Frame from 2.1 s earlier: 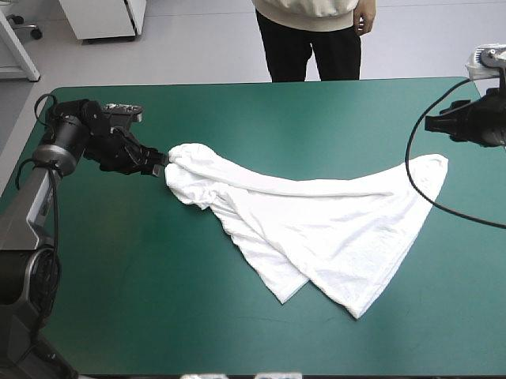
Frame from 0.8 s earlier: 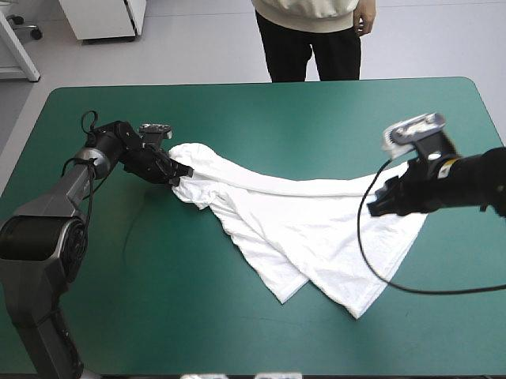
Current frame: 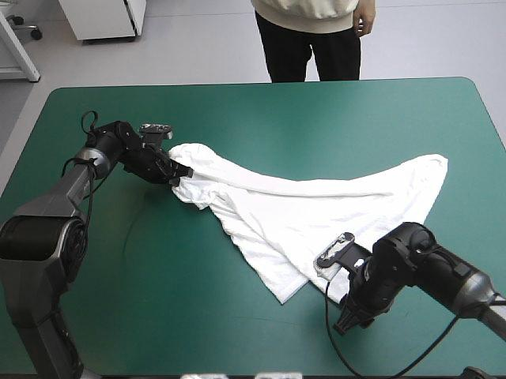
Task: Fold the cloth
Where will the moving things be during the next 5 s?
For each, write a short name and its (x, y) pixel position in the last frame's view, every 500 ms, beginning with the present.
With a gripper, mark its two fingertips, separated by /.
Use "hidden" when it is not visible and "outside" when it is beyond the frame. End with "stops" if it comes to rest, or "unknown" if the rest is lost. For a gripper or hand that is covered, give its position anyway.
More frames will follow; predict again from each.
white t-shirt: (315, 220) (315, 220) (305, 212) (279, 179) (276, 136) (280, 153) (272, 178) (264, 203) (263, 209) stops
left gripper: (181, 178)/(177, 185) (181, 180)/(177, 186) (172, 166)/(169, 171) (130, 90)/(128, 96) (63, 13)/(62, 18) outside outside (169, 111)/(166, 114) (186, 117)/(176, 126) (157, 78)/(149, 97) (153, 222)/(148, 240)
right gripper: (345, 302)/(365, 323) (350, 305)/(359, 313) (352, 255)/(356, 259) (409, 144)/(412, 149) (496, 38)/(498, 44) outside outside (367, 99)/(369, 103) (362, 97)/(368, 112) (388, 41)/(394, 62) (435, 76)/(440, 103)

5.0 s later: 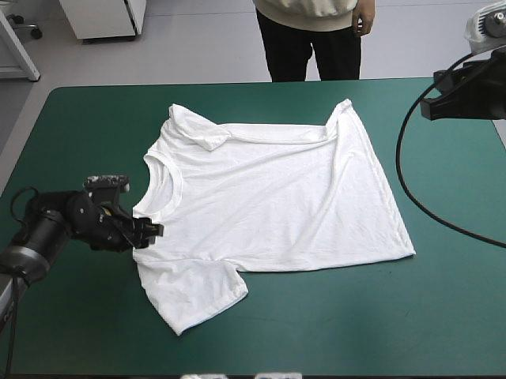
white t-shirt: (263, 209) (262, 208) (253, 205) (217, 197) (166, 200) (162, 201) stops
left gripper: (153, 227)/(148, 245) (150, 243)/(147, 253) (137, 246)/(134, 250) (68, 192)/(66, 197) (21, 189)/(19, 194) (41, 176)/(35, 190) (118, 187)/(107, 206) (197, 243)/(180, 265) (221, 288)/(204, 306) (230, 291)/(214, 304) (219, 293)/(215, 297)
right gripper: (436, 77)/(441, 104) (430, 81)/(437, 108) (427, 84)/(435, 110) (424, 83)/(432, 109) (407, 84)/(415, 107) (398, 87)/(407, 110) (409, 89)/(436, 92) (419, 91)/(461, 77) (414, 91)/(456, 77) (406, 92)/(445, 78) (366, 100)/(394, 94)

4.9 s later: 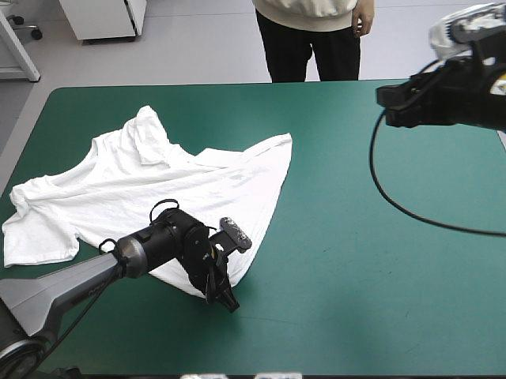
white t-shirt: (161, 201) (161, 203) (162, 204) (162, 205) (162, 205) (165, 203) (189, 175) (244, 148) (306, 123) (292, 124) (261, 130)
left gripper: (219, 292)/(215, 296) (221, 298)/(217, 302) (223, 301)/(219, 305) (223, 302)/(219, 306) (223, 302)/(219, 306) (220, 293)/(216, 297) (208, 210)/(204, 214) outside outside outside outside
right gripper: (379, 95)/(411, 84) (309, 121)/(322, 138) (291, 128)/(302, 144) (288, 139)/(295, 150) (285, 150)/(289, 156) (295, 151)/(298, 155) (310, 93)/(314, 98) outside outside outside outside

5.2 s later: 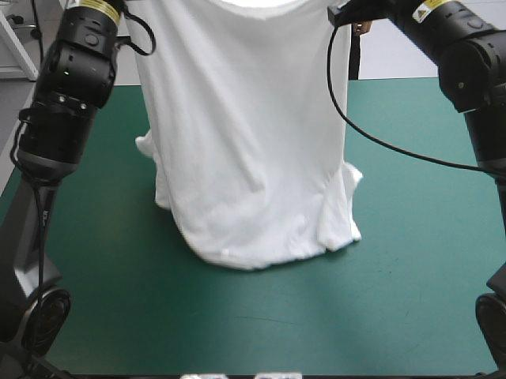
white t-shirt: (248, 133) (252, 134) (256, 137) (248, 171) (250, 202) (250, 207) (250, 211) stops
left gripper: outside outside (178, 168)/(175, 173) (147, 227)/(145, 232) (146, 281)/(144, 286) (146, 252)/(143, 263) (146, 223)/(142, 241) (152, 193)/(147, 214) (167, 170)/(164, 187) (169, 175)/(166, 187) (168, 181)/(165, 186)
right gripper: outside outside (353, 154)/(354, 159) (364, 233)/(366, 238) (374, 286)/(376, 291) (373, 264)/(375, 276) (372, 242)/(374, 260) (368, 221)/(371, 242) (360, 208)/(364, 226) (362, 202)/(366, 220) (356, 172)/(361, 192)

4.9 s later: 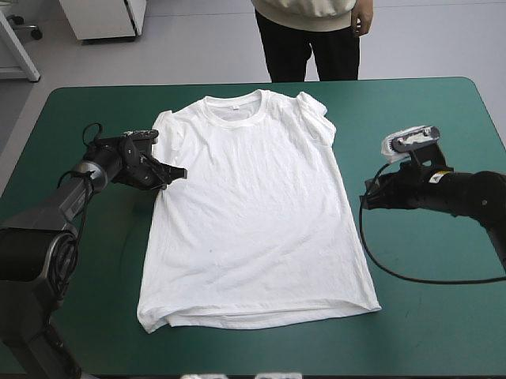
white t-shirt: (251, 215) (251, 215) (251, 214) (257, 195) (250, 157) (247, 189) (247, 189) (248, 108) (251, 104) (258, 154) (261, 185)
left gripper: (168, 181)/(165, 186) (168, 181)/(165, 186) (168, 180)/(166, 185) (155, 149)/(153, 153) (121, 104)/(119, 109) (82, 124)/(80, 129) (79, 110)/(78, 116) (100, 50)/(99, 56) (132, 90)/(130, 96) (158, 180)/(156, 184) (159, 226)/(156, 231)
right gripper: (368, 184)/(372, 205) (327, 142)/(332, 158) (327, 161)/(330, 167) (338, 121)/(341, 126) (368, 90)/(370, 95) (411, 132)/(412, 138) (417, 126)/(419, 132) (392, 52)/(394, 58) (366, 84)/(368, 89) (356, 173)/(359, 178) (365, 228)/(368, 233)

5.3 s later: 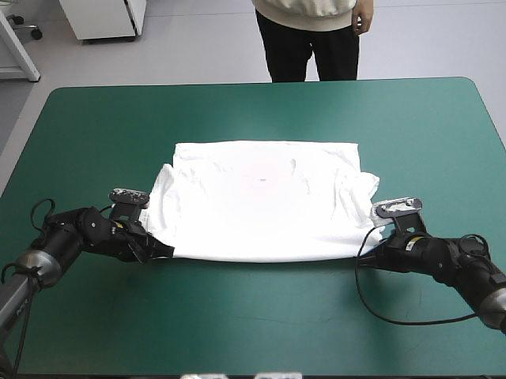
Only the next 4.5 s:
left gripper: (159, 251)/(157, 256) (159, 231)/(157, 242) (159, 211)/(157, 229) (160, 196)/(157, 219) (160, 198)/(157, 222) (161, 200)/(157, 224) (157, 189)/(154, 214) (156, 188)/(153, 212) (153, 194)/(151, 212) (150, 200)/(148, 211)
right gripper: (370, 257)/(372, 262) (368, 228)/(371, 236) (365, 198)/(370, 209) (364, 175)/(369, 188) (367, 178)/(370, 184) (376, 170)/(378, 175) (336, 183)/(339, 188) (316, 196)/(321, 206) (317, 190)/(323, 206) (323, 180)/(329, 201)

